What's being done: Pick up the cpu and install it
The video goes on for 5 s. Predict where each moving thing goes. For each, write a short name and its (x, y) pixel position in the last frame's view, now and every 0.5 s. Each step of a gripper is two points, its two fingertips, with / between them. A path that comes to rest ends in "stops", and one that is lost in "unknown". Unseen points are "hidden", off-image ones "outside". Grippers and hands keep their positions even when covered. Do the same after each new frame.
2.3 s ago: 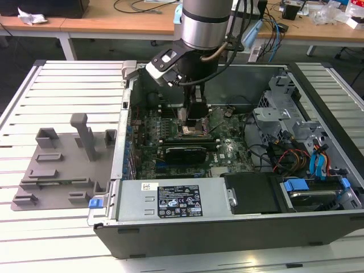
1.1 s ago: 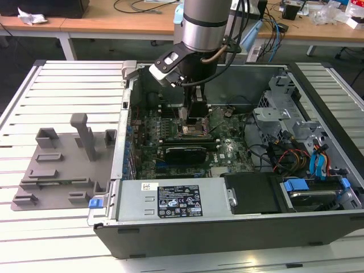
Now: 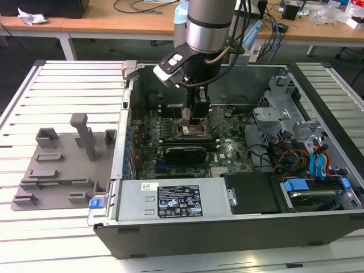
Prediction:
square silver CPU: (192, 116) (192, 116) (192, 117) (193, 118) (193, 119) (193, 120) (194, 120) (194, 121) (194, 122) stops
gripper: (193, 124)/(191, 112) (194, 125)/(192, 112) (194, 125)/(192, 113) (195, 126)/(192, 113) (195, 127)/(193, 114) (196, 127)/(193, 115) (196, 128)/(193, 116) (196, 129)/(193, 117) (196, 130)/(193, 118) stops

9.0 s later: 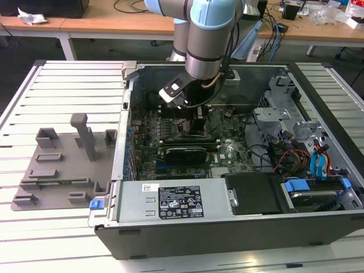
gripper: (193, 135)/(191, 123) (193, 136)/(191, 124) (193, 136)/(191, 124) (193, 136)/(191, 124) (193, 136)/(191, 122) (194, 128)/(192, 119) (193, 121)/(193, 121) (193, 119)/(193, 119) (194, 116)/(194, 116) (194, 112)/(194, 112) (194, 110)/(194, 109)

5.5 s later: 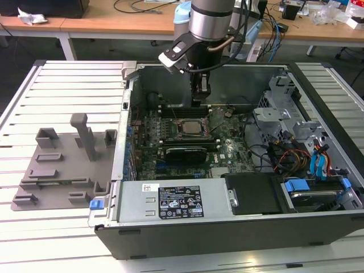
gripper: (195, 107)/(195, 107) (195, 104)/(195, 104) (195, 101)/(195, 101) (195, 101)/(195, 101) (195, 101)/(195, 101) (195, 101)/(195, 101) (199, 101)/(199, 100) (203, 101)/(203, 100) (209, 100)/(209, 100) (212, 100)/(212, 100) (218, 100)/(218, 100)

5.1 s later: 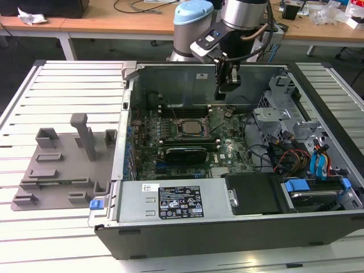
gripper: (218, 100)/(218, 100) (222, 100)/(222, 100) (227, 100)/(227, 100) (230, 100)/(230, 100) (235, 100)/(235, 100) (235, 104)/(235, 104) (234, 106)/(234, 106) (232, 114)/(232, 114) (231, 116)/(231, 116) stops

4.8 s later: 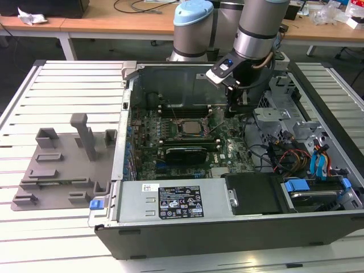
metal CPU socket load plate: (214, 121) (213, 121) (213, 120) (212, 120) (211, 119) (209, 119) (208, 119) (205, 119) (200, 122) (196, 125) (193, 127)
gripper: (229, 116)/(229, 116) (228, 116)/(228, 116) (225, 117)/(225, 116) (223, 117)/(223, 116) (221, 117)/(221, 116) (219, 117)/(219, 117) (217, 117)/(217, 117) (212, 117)/(212, 117) (209, 117)/(209, 117) (206, 117)/(206, 117) (204, 117)/(204, 117)

